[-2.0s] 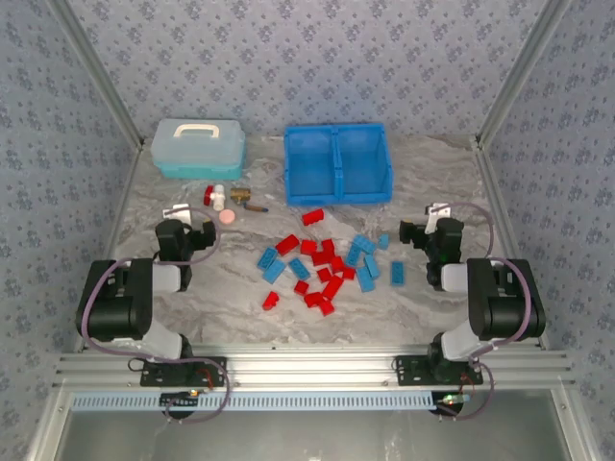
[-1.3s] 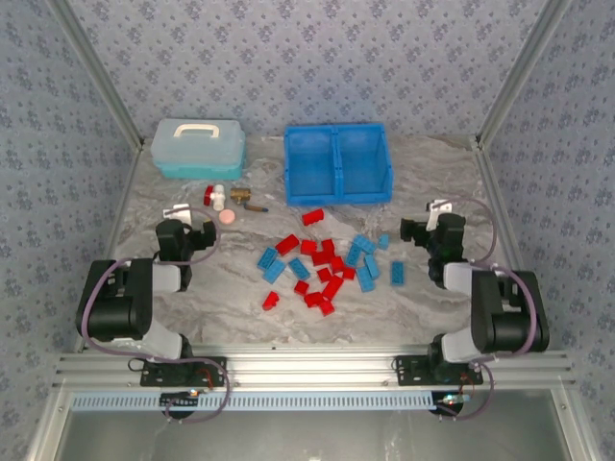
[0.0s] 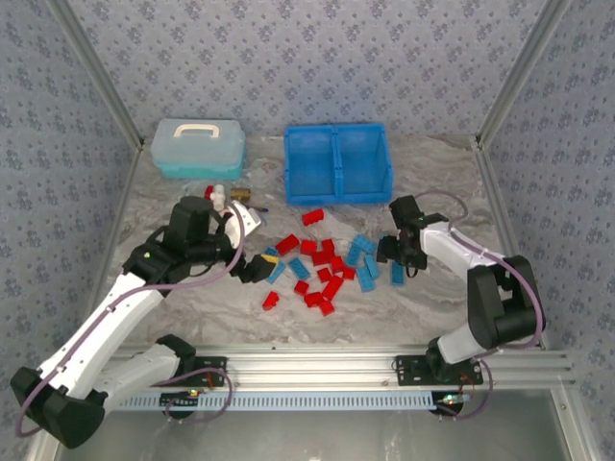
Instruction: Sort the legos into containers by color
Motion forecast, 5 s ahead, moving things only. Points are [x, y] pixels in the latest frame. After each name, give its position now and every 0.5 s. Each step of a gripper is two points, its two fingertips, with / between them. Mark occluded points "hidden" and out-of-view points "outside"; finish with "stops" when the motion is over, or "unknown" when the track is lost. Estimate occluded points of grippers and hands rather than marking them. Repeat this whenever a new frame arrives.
long blue lego brick: [397, 274] hidden hidden hidden hidden [365, 170] [366, 170] [366, 169] hidden hidden hidden
robot's right gripper: [385, 258]/[410, 263] [393, 267]/[398, 268] [367, 154]/[375, 154] [360, 150]/[367, 150] [357, 145]/[372, 145] [381, 166]/[400, 168] [380, 227]/[397, 230] [380, 235]/[386, 237] [371, 186]/[378, 187] [354, 151]/[360, 152] [359, 161]/[369, 162]

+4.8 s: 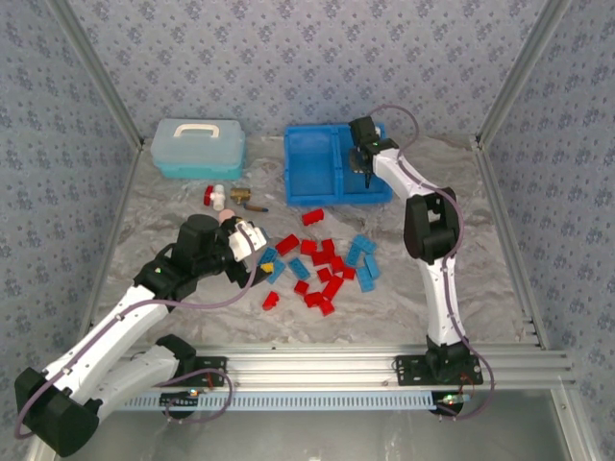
long blue lego brick: [372, 266] [372, 266] [372, 266] [372, 266] [374, 265] [373, 249] [364, 212] [355, 175] stops
robot's left gripper: [251, 230]/[270, 263] [251, 231]/[270, 264] [253, 232]/[271, 265] [254, 233]/[272, 266] [254, 233]/[272, 266] [254, 233]/[272, 266] [252, 232]/[271, 265] [249, 227]/[270, 260] [247, 227]/[270, 258] [247, 228]/[277, 234] [256, 289]/[275, 293]
robot's right gripper: [361, 163]/[368, 163] [357, 157]/[369, 158] [365, 231]/[380, 231] [366, 265]/[379, 265] [369, 259]/[376, 259] [380, 247]/[387, 247] [358, 146]/[365, 147] [354, 155]/[360, 155] [353, 158]/[365, 159] [357, 194]/[387, 193] [357, 216]/[393, 215]

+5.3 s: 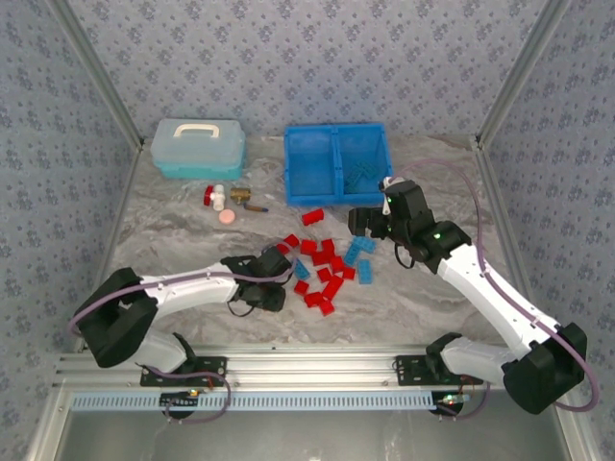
small red lego brick: hidden hidden hidden [315, 181] [325, 186] stops
long red lego brick: [287, 245] [287, 245] [287, 245] [287, 245] [287, 245] hidden hidden [293, 225] [297, 206] hidden [299, 168]
robot's left gripper: [265, 298]/[277, 301] [284, 268]/[290, 270] [309, 161]/[314, 162] [307, 159]/[319, 161] [295, 178]/[309, 181] [278, 235]/[294, 245] [279, 241]/[296, 253] [286, 242]/[294, 247] [304, 162]/[313, 166] [304, 150]/[317, 151] [311, 153]/[327, 160]
robot's right gripper: [355, 216]/[391, 215] [365, 218]/[401, 221] [375, 225]/[411, 231] [379, 229]/[415, 236] [372, 229]/[407, 236] [361, 230]/[395, 236] [367, 229]/[402, 235] [366, 229]/[401, 236] stops

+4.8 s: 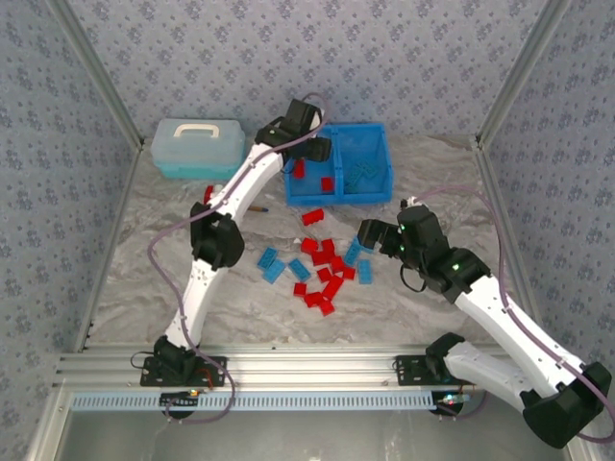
long red lego brick: [312, 217] [312, 217] [312, 217] hidden hidden [317, 137] [315, 160] [321, 170] stops
robot's left gripper: [307, 146]/[324, 149] [307, 190]/[321, 203] [306, 211]/[318, 222] [304, 212]/[316, 223] [311, 218]/[315, 222] [318, 184]/[323, 188] [309, 148]/[317, 151] [310, 138]/[322, 141] [291, 188]/[314, 202] [270, 234]/[294, 255] [264, 233]/[288, 260]
robot's right gripper: [365, 228]/[399, 237] [360, 229]/[394, 237] [360, 229]/[394, 237] [361, 229]/[395, 237] [363, 230]/[397, 238] [363, 230]/[397, 239] [366, 230]/[399, 239] [366, 234]/[399, 243] [357, 263]/[389, 268] [361, 274]/[378, 275] [361, 235]/[372, 235]

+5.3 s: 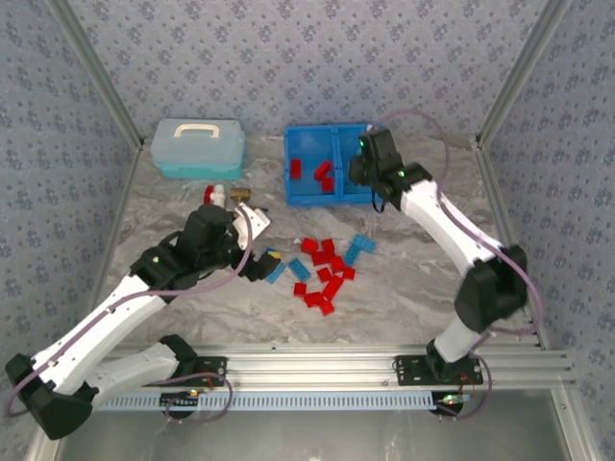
long blue lego brick: [364, 244] [364, 244] [364, 244] [364, 244] [364, 244] [364, 244] hidden hidden [359, 235] [363, 221] [360, 183]
long blue lego brick: [352, 255] [352, 255] [352, 255] [352, 255] [352, 255] [351, 254] [342, 250] [340, 248] stops
robot's left gripper: [250, 227]/[276, 254] [242, 226]/[270, 254] [239, 225]/[267, 252] [238, 224]/[266, 251] [238, 224]/[266, 249] [237, 224]/[266, 249] stops
robot's right gripper: [358, 167]/[369, 168] [357, 144]/[367, 146] [349, 150]/[365, 152] [364, 183]/[384, 180] [359, 249]/[377, 235] [364, 251]/[375, 238] [365, 247]/[375, 238] [359, 251]/[372, 241] [354, 240]/[365, 234] [357, 209]/[367, 206] [353, 148]/[364, 147]

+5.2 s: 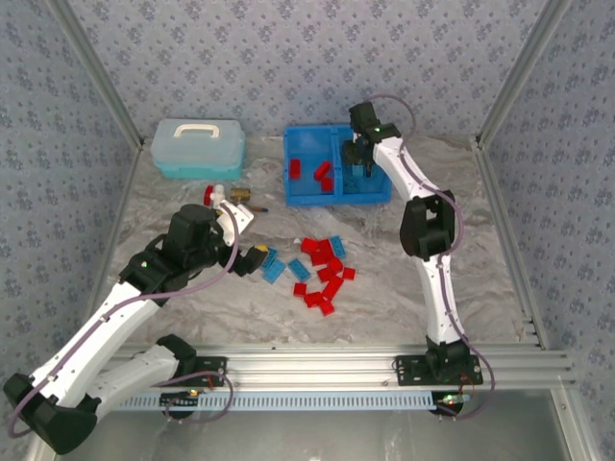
long blue lego brick: [359, 168] [367, 180] stops
long blue lego brick: [267, 258] [267, 258] [267, 258] [267, 258] hidden hidden [359, 159] [355, 171] stops
robot's left gripper: [233, 222]/[262, 247] [236, 224]/[265, 246] [248, 242]/[278, 247] [260, 252]/[278, 255] [271, 234]/[281, 236] [349, 135]/[359, 138] [356, 139]/[372, 144] [343, 132]/[367, 143] [261, 211]/[288, 236] [239, 221]/[267, 245] [237, 219]/[266, 242]
robot's right gripper: [350, 157]/[366, 156] [355, 160]/[377, 160] [348, 216]/[382, 211] [347, 218]/[381, 212] [348, 215]/[382, 209] [366, 209]/[403, 208] [380, 216]/[418, 215] [361, 239]/[396, 231] [351, 281]/[367, 258] [351, 281]/[357, 261] [349, 275]/[351, 267]

